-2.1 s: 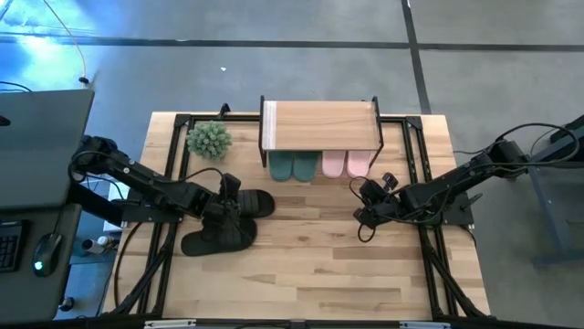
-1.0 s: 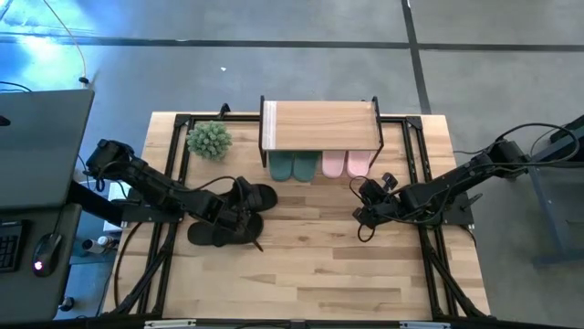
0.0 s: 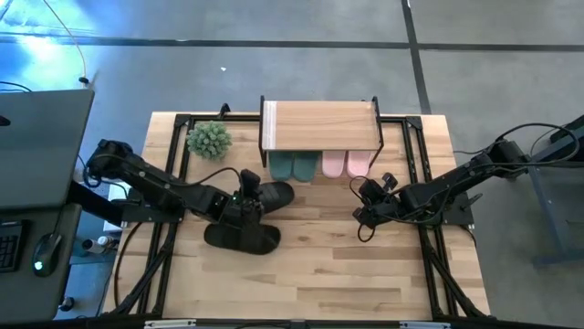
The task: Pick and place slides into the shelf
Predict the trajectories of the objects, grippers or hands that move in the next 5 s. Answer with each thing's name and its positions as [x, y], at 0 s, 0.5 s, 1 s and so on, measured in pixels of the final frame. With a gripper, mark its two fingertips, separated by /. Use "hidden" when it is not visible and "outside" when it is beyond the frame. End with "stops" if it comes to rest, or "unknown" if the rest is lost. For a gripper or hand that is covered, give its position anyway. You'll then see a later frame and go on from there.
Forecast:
black slide sandal: [262, 200] [286, 177] [294, 122] [288, 120] [287, 122] [285, 125] stops
robot's left gripper: [263, 191]/[263, 191] [277, 155]/[277, 155] [290, 95]/[290, 95] [283, 101]/[283, 102] [280, 104]/[280, 104] [279, 108]/[279, 108] [275, 109]/[275, 109] stops

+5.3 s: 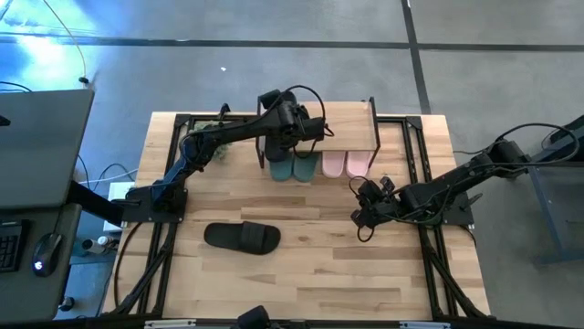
robot's left gripper: [275, 111]/[275, 111] [276, 112]/[276, 112] [278, 109]/[278, 109] [277, 109]/[277, 109] [268, 108]/[268, 108] [268, 108]/[268, 108] [269, 112]/[270, 113] [270, 109]/[274, 117] [276, 112]/[280, 122] stops

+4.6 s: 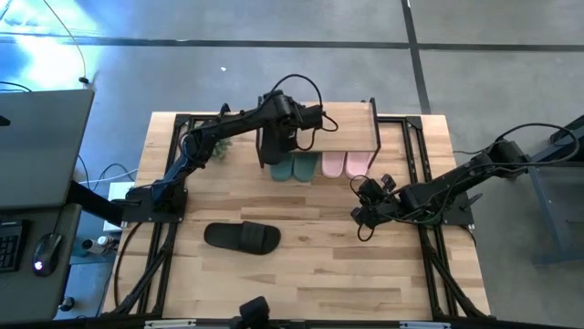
black slide sandal: [243, 238] [243, 238] [243, 238] [243, 238] [243, 238] [243, 238] [243, 238] [243, 238] [249, 235] [265, 233] [285, 214]
robot's left gripper: [277, 116]/[280, 124] [277, 117]/[280, 125] [279, 172]/[277, 183] [235, 211]/[233, 218] [232, 231]/[232, 232] [227, 228]/[227, 231] [229, 227]/[229, 235] [245, 231]/[242, 237] [256, 230]/[254, 234] [265, 227]/[265, 228] [284, 200]/[284, 200]

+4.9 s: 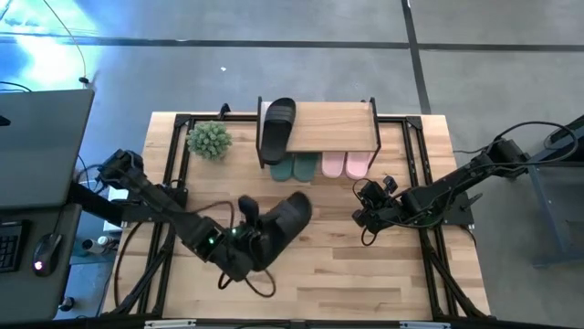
black slide sandal: [278, 230] [306, 165] [326, 128] [313, 125] [308, 125] [305, 127] stops
robot's left gripper: [280, 214]/[280, 214] [300, 126]/[300, 126] [325, 111]/[325, 111] [314, 107]/[314, 107] [310, 109]/[310, 109] [301, 108]/[301, 108] [301, 110]/[301, 110] [302, 108]/[303, 117] [300, 109]/[300, 121] [299, 111]/[300, 125] [300, 115]/[300, 130]

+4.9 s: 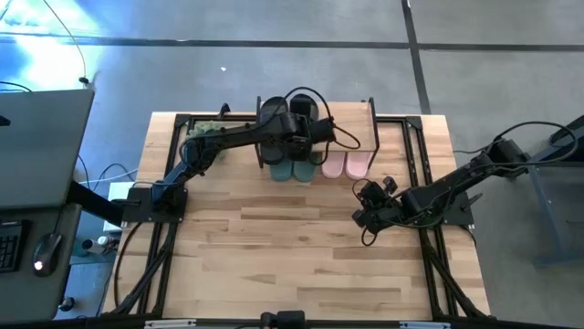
robot's left gripper: [301, 115]/[301, 130] [290, 115]/[293, 131] [276, 139]/[282, 150] [258, 163]/[260, 166] [258, 162]/[258, 163] [267, 163]/[267, 163] [262, 169]/[262, 170] [282, 203]/[282, 203] [295, 224]/[295, 224] [274, 197]/[274, 197] [220, 169]/[220, 169]
robot's right gripper: [358, 195]/[358, 195] [358, 195]/[358, 195] [359, 196]/[359, 196] [364, 198]/[364, 198] [360, 199]/[360, 199] [360, 199]/[360, 199] [360, 199]/[360, 199] [361, 204]/[361, 204] [359, 212]/[359, 212] [376, 187]/[376, 187] [388, 173]/[388, 173]

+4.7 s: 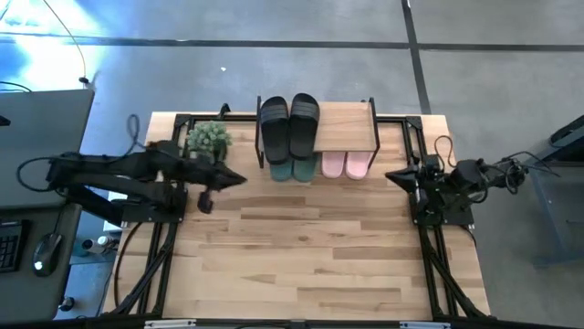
robot's left gripper: [248, 179]/[248, 179] [203, 163]/[203, 163] [190, 160]/[190, 160] [215, 177]/[215, 178] [228, 189]/[228, 189] stops
robot's right gripper: [383, 176]/[383, 176] [392, 170]/[392, 170] [401, 166]/[401, 166] [380, 192]/[380, 192] [375, 196]/[375, 196] [367, 200]/[367, 200] stops

